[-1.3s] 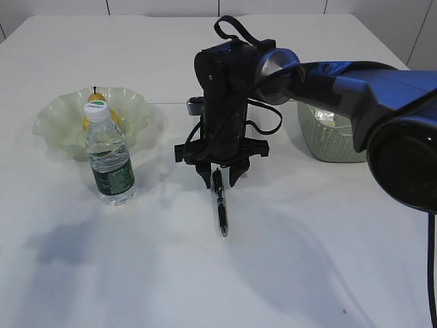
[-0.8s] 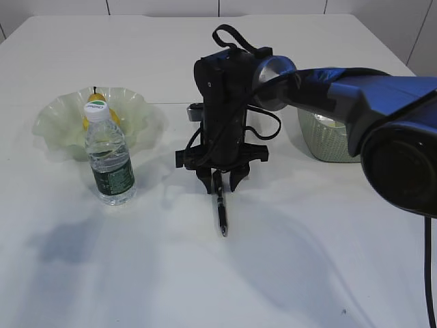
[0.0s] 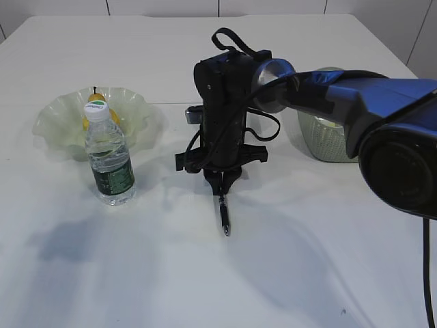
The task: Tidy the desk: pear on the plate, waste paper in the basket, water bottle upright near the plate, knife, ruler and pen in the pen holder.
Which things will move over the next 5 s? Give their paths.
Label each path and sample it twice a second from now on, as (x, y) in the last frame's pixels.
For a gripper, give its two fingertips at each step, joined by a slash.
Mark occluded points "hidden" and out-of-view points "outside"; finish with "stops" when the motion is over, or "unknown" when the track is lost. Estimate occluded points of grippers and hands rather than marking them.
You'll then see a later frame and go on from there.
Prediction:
black pen: (223, 202) (252, 204) (282, 206) (319, 195) (302, 131) (253, 57) (229, 50) (225, 74) (230, 102) stops
robot's right gripper: (216, 192)/(222, 191) (211, 163)/(217, 162) (250, 180)/(255, 178) (315, 188)/(321, 186) (289, 118)/(294, 115) (246, 43)/(252, 41) (223, 33)/(228, 32) (219, 57)/(224, 56) (214, 69)/(231, 64) (223, 63)/(240, 57) (264, 46)/(283, 40)

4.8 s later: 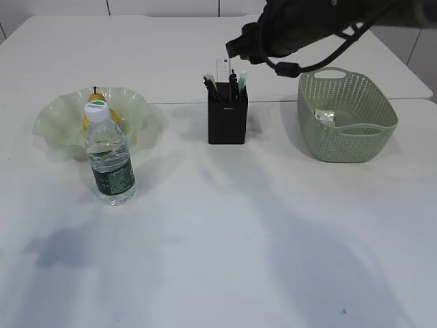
robot's right gripper: (242, 54)/(260, 48) (287, 70)/(307, 62) (328, 111)/(349, 103) (420, 134)/outside outside outside outside stops

